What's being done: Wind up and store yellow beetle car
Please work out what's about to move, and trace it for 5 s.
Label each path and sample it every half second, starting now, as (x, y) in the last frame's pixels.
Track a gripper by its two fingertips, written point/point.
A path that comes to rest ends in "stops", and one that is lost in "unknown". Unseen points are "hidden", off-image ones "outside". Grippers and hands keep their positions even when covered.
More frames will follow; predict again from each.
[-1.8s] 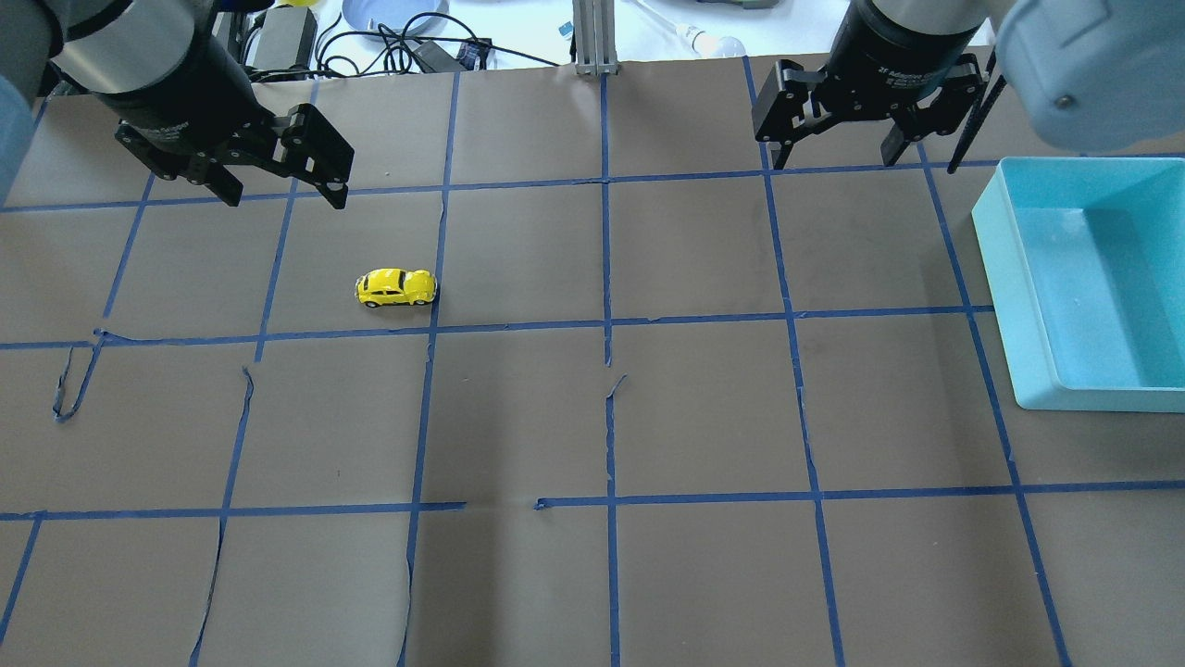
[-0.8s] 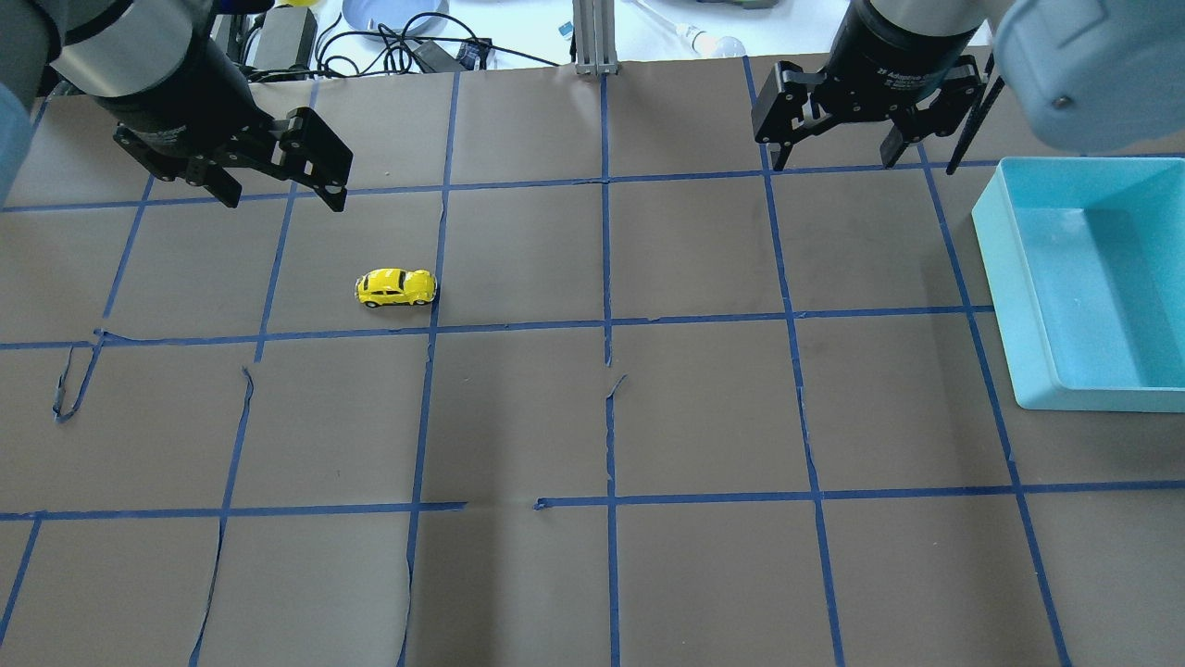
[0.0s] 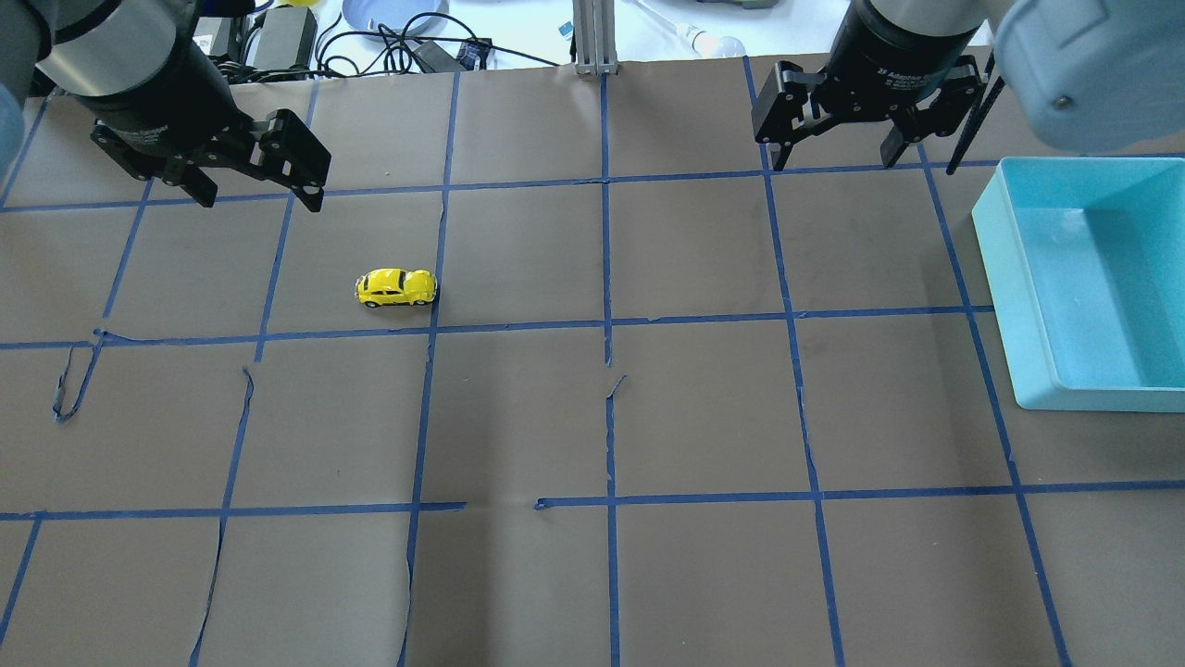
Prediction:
robot's left gripper: (218, 200)/(316, 203) (217, 201)/(315, 203) (219, 200)/(316, 203) (242, 199)/(332, 210) (309, 206)/(366, 246) (358, 219)/(381, 275) (383, 234)/(381, 291) (396, 248)/(389, 300) (396, 257)/(391, 307) (399, 267)/(396, 298) (387, 273)/(385, 297)

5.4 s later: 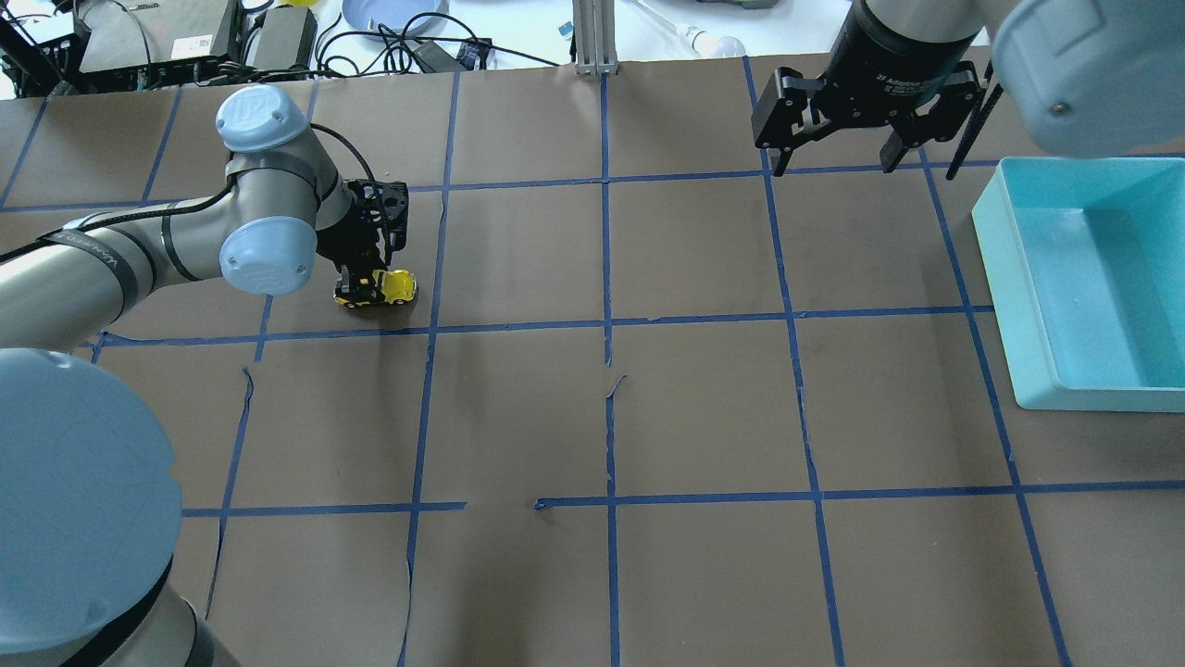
yellow toy beetle car: (376, 289) (330, 295) (304, 297) (309, 299) (435, 303) (645, 308) (836, 312) (944, 313) stops
robot's left gripper: (365, 276)/(364, 300) (333, 282)/(330, 307) (306, 284)/(300, 308) (296, 284)/(290, 311) (295, 265)/(282, 319) (311, 250)/(310, 304) (313, 239)/(336, 291) (300, 236)/(352, 275) (269, 237)/(349, 255) (224, 224)/(323, 222) (230, 211)/(329, 204)
robot's right gripper: (779, 167)/(879, 165) (778, 168)/(879, 166) (778, 168)/(879, 166) (778, 168)/(879, 166) (778, 168)/(879, 165) (778, 168)/(879, 165) (778, 168)/(879, 165) (778, 168)/(879, 165) (784, 196)/(873, 171) (830, 267)/(888, 224) (915, 315)/(939, 264)

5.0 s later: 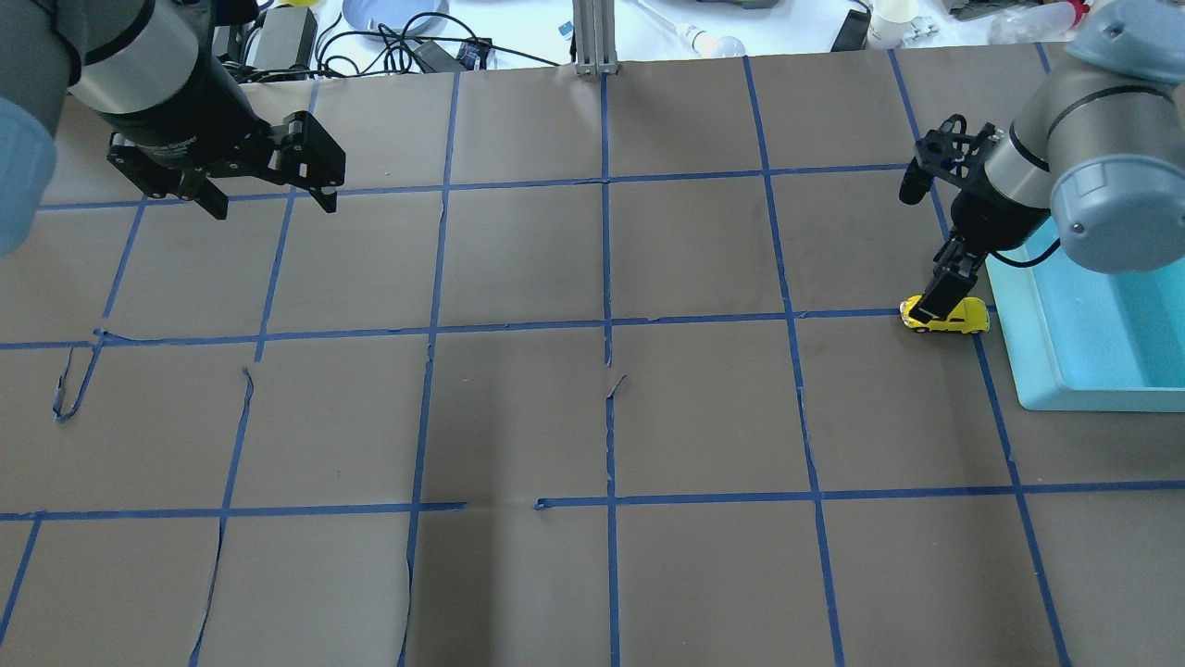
yellow toy beetle car: (944, 313) (944, 313) (944, 313) (944, 313) (943, 312) (944, 298) (951, 249) (995, 233) (1074, 247) (1086, 278) (1098, 310)
robot's right gripper: (916, 315)/(939, 264) (950, 315)/(949, 256) (957, 322)/(952, 264) (954, 334)/(949, 278) (948, 322)/(946, 295) (947, 302)/(946, 275) (958, 254)/(957, 226) (1006, 233)/(1006, 205) (1098, 256)/(1099, 228) (1137, 293)/(1135, 265) (1122, 328)/(1120, 301)

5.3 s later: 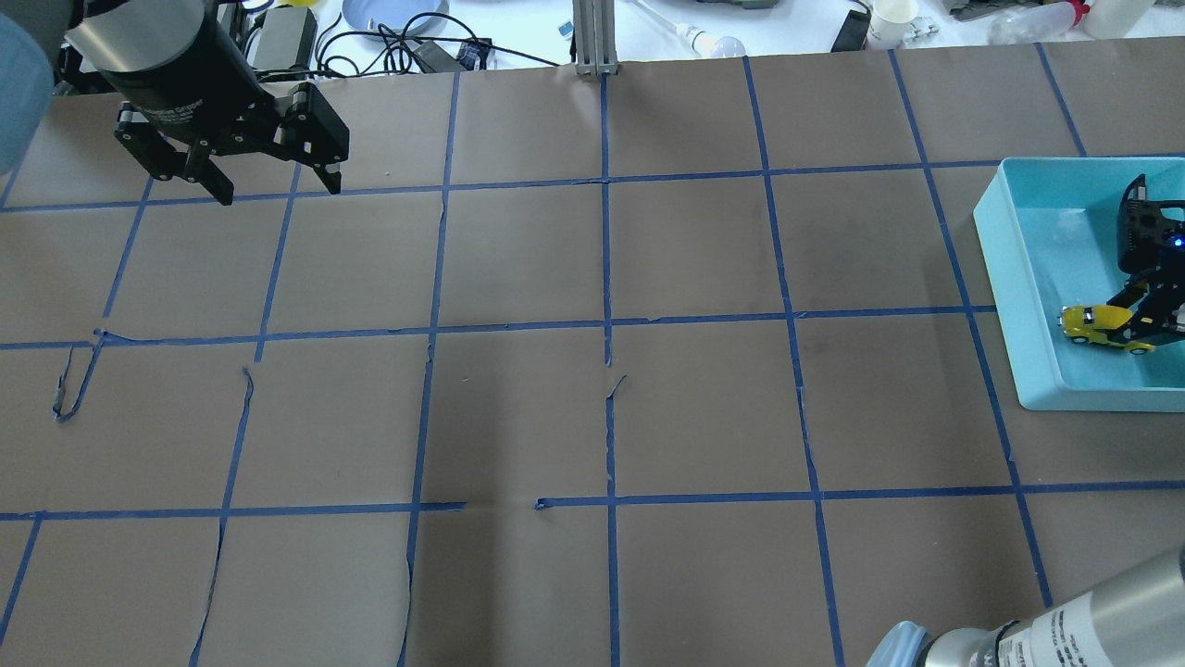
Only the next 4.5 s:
robot's right gripper: (1116, 335)/(1116, 307) (1123, 345)/(1125, 288) (1143, 326)/(1149, 266) outside outside outside (1149, 202)/(1177, 140) (983, 192)/(1038, 139) (879, 200)/(955, 157) (815, 190)/(915, 171)

